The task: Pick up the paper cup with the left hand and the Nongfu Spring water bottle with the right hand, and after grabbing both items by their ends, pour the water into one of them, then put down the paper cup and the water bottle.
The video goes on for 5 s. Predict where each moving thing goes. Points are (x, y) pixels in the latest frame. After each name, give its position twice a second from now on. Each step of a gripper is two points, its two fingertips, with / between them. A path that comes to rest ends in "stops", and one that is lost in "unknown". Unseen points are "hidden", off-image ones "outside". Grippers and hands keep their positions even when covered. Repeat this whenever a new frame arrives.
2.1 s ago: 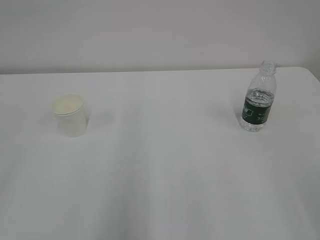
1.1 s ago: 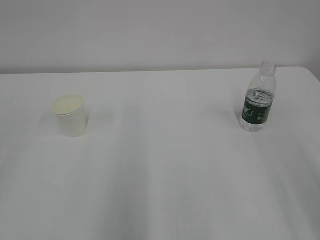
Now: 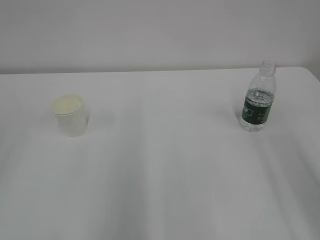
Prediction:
robot's left gripper: outside outside outside outside outside outside outside/(13, 162) outside/(22, 163) (11, 173)/(37, 178) (20, 155)/(50, 163) (25, 151)/(54, 157)
robot's right gripper: outside outside outside (316, 99)/outside (299, 112)/outside (286, 136)/(317, 128) (279, 157)/(309, 149) (280, 163)/(309, 155) (278, 152)/(307, 145) stops

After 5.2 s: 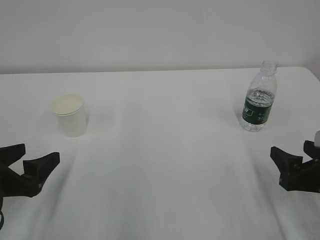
robot's right gripper: (274, 152)/(303, 146) (265, 142)/(293, 135) (258, 139)/(285, 133) (252, 134)/(277, 129) (251, 126)/(276, 121) (250, 120)/(275, 115) (250, 116)/(275, 113) (250, 115)/(275, 113) (247, 111)/(272, 108) (243, 118)/(266, 116) (241, 110)/(264, 107)

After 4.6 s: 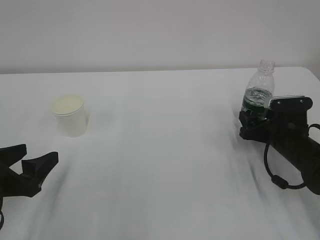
clear water bottle with green label: (257, 97) (257, 97) (257, 97) (257, 97) (257, 97) (257, 97) (257, 94) (255, 83) (250, 87) (245, 90) (243, 91)
robot's left gripper: (26, 151)/(53, 156) (26, 151)/(53, 156) (26, 151)/(53, 156) (26, 151)/(53, 156) (26, 151)/(53, 156) (26, 151)/(53, 156) (26, 151)/(53, 156) (26, 151)/(53, 156) (26, 151)/(53, 156) (25, 151)/(51, 156) (29, 161)/(55, 164)
robot's right gripper: (243, 117)/(266, 114) (241, 110)/(264, 107) (239, 103)/(262, 101) (238, 105)/(261, 103) (239, 106)/(260, 103) (240, 106)/(258, 103) (240, 105)/(258, 101) (237, 94)/(255, 88) (231, 99)/(249, 92) (224, 106)/(241, 97) (221, 108)/(237, 98)

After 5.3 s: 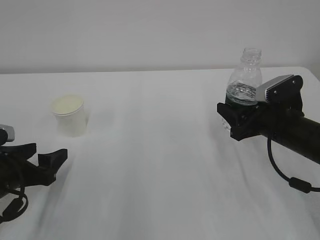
white paper cup: (70, 116) (70, 116) (70, 116) (70, 116) (70, 116) (70, 115) (70, 115) (70, 115) (70, 114) (75, 105) (84, 99)
clear water bottle with green label: (242, 92) (242, 92) (241, 92) (240, 93) (239, 94) (239, 94) (239, 94) (238, 95) (238, 95) (238, 95) (236, 97)
robot's left gripper: (36, 150)/(62, 153) (44, 145)/(70, 149) (51, 137)/(76, 140) (50, 134)/(75, 136) (57, 130)/(81, 132) (57, 124)/(81, 125) (61, 117)/(84, 118) (62, 117)/(84, 119) (65, 117)/(83, 118) (70, 106)/(88, 109) (82, 95)/(98, 100)
robot's right gripper: (221, 107)/(237, 99) (220, 108)/(236, 99) (219, 108)/(235, 100) (219, 108)/(235, 100) (218, 109)/(233, 101) (217, 110)/(232, 102) stops

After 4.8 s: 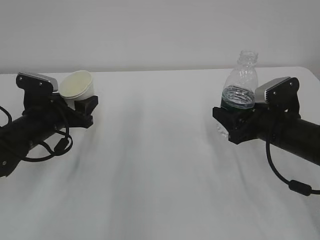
white paper cup: (78, 94) (93, 107) (108, 121) (123, 135) (153, 153) (168, 160) (168, 164) (169, 166) (169, 166) (172, 169) (174, 168)
clear water bottle with green label: (238, 95) (234, 100) (229, 105) (225, 110) (221, 115) (217, 118) (207, 111) (200, 102) (198, 94) (197, 96) (197, 98)
robot's left gripper: (76, 96)/(93, 100) (96, 101)/(110, 107) (116, 115)/(127, 125) (128, 132)/(136, 145) (159, 150)/(166, 167) (171, 155)/(178, 173) (172, 159)/(179, 179) (173, 161)/(179, 181) (173, 161)/(179, 181) (177, 165)/(183, 186) (179, 162)/(186, 183)
robot's right gripper: (216, 112)/(231, 103) (214, 114)/(229, 105) (210, 119)/(223, 108) (204, 128)/(216, 115) (201, 134)/(212, 119) (198, 139)/(207, 123) (184, 136)/(192, 118) (181, 119)/(190, 101) (180, 112)/(188, 93) (181, 114)/(188, 92) (182, 113)/(188, 90)

